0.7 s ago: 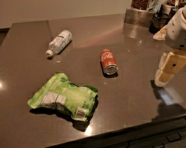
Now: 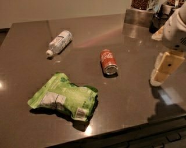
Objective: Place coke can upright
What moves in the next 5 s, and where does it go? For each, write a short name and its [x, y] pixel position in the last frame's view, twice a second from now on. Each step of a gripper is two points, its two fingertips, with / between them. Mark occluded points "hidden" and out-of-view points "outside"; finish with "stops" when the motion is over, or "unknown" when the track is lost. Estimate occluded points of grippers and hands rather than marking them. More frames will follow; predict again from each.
red coke can: [109, 62] [109, 62] [109, 62] [109, 62] [109, 62] [109, 62] [109, 62] [109, 62] [109, 62] [111, 61] [112, 59]
robot gripper: [154, 84]/[153, 38] [136, 81]/[140, 40] [117, 79]/[127, 43] [107, 73]/[119, 41] [96, 68]/[112, 39] [94, 63]/[117, 39] [92, 59]/[121, 39] [95, 59]/[126, 41] [97, 63]/[127, 46] [100, 66]/[125, 51] [103, 65]/[119, 52]

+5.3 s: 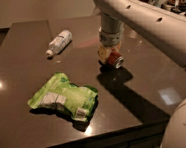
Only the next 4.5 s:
red coke can: [111, 57] [109, 53] [107, 48] [105, 46] [101, 46] [97, 47] [93, 48] [91, 50] [91, 50] [93, 50]
robot gripper: [104, 62]/[117, 51] [103, 58]/[113, 47] [101, 54]/[109, 44] [99, 52]/[105, 40] [96, 52]/[101, 39] [92, 53]/[97, 40] [88, 54]/[93, 41] [86, 55]/[91, 42] [86, 55]/[91, 43] [87, 54]/[92, 43]

